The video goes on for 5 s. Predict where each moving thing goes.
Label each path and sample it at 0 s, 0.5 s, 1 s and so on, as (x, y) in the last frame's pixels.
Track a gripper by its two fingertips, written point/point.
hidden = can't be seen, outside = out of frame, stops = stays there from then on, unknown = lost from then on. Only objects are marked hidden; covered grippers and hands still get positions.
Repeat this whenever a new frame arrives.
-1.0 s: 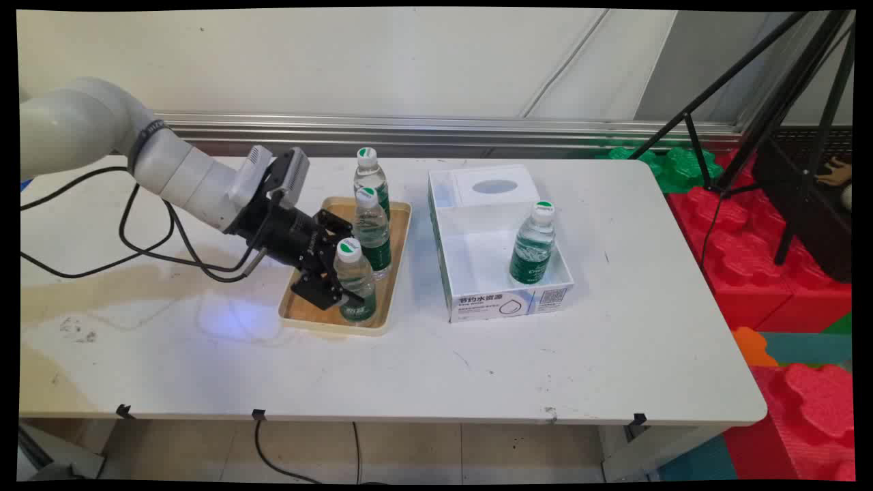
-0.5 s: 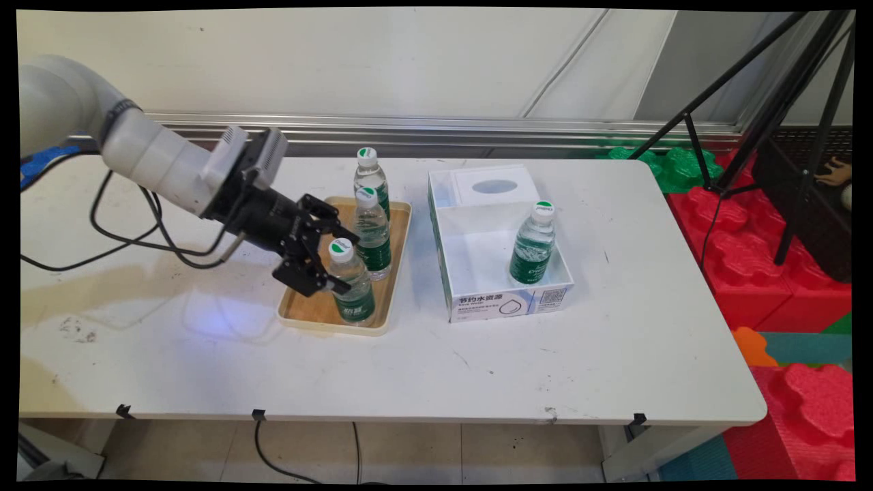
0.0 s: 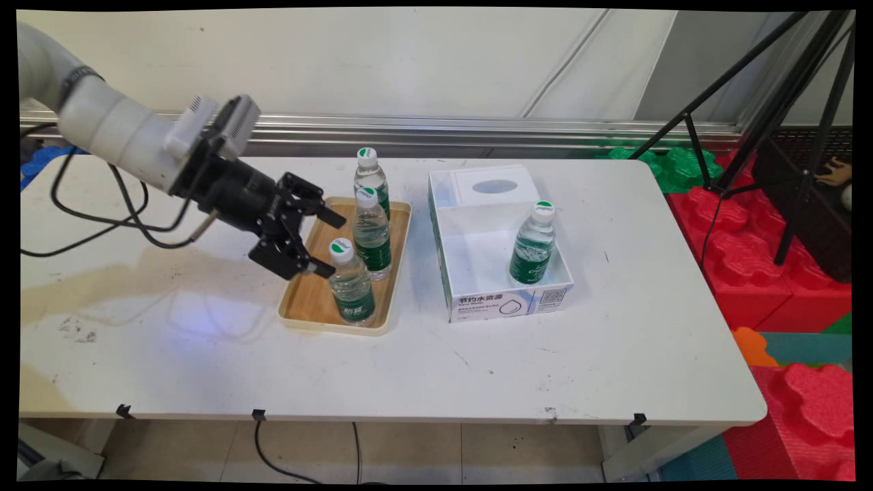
clear water bottle with green label: (533, 244) (533, 244) (533, 244) (533, 244) (533, 244) (533, 244) (533, 244) (534, 244) (536, 242) (536, 234) (533, 223)
black robot gripper: (333, 273)/(344, 222) (338, 242)/(349, 190) (382, 237)/(388, 186) (429, 234)/(430, 184) (473, 236)/(470, 188) (508, 251)/(500, 206) (533, 258)/(525, 216) (549, 261)/(541, 222) (554, 257)/(547, 225) (555, 248)/(548, 219) (553, 235)/(546, 207)

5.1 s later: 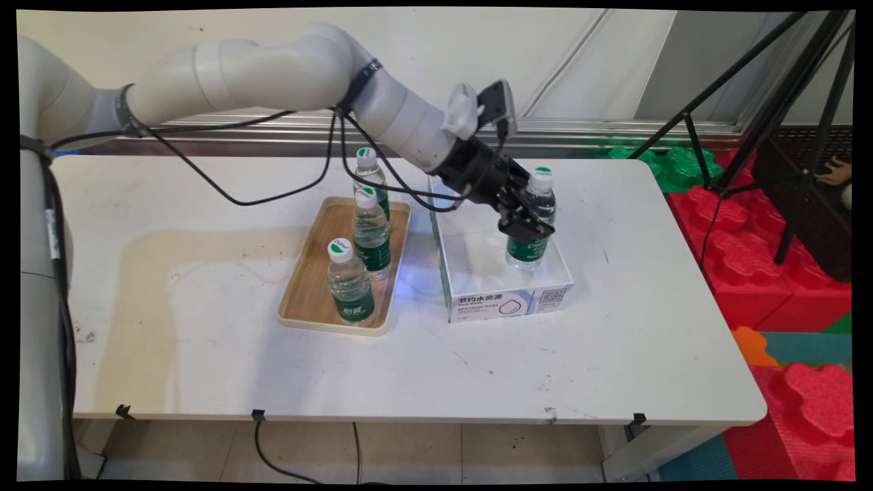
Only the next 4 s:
clear water bottle with green label: (532, 220) (504, 195) (470, 170) (420, 146) (360, 135) (312, 147) (297, 170) (305, 195) (314, 209)
black robot gripper: (552, 232)/(546, 203) (523, 206)/(518, 177) (490, 179)/(486, 151) (439, 155)/(436, 127) (378, 145)/(377, 116) (328, 158)/(330, 130) (313, 181)/(316, 153) (320, 205)/(322, 179) (329, 218)/(330, 192)

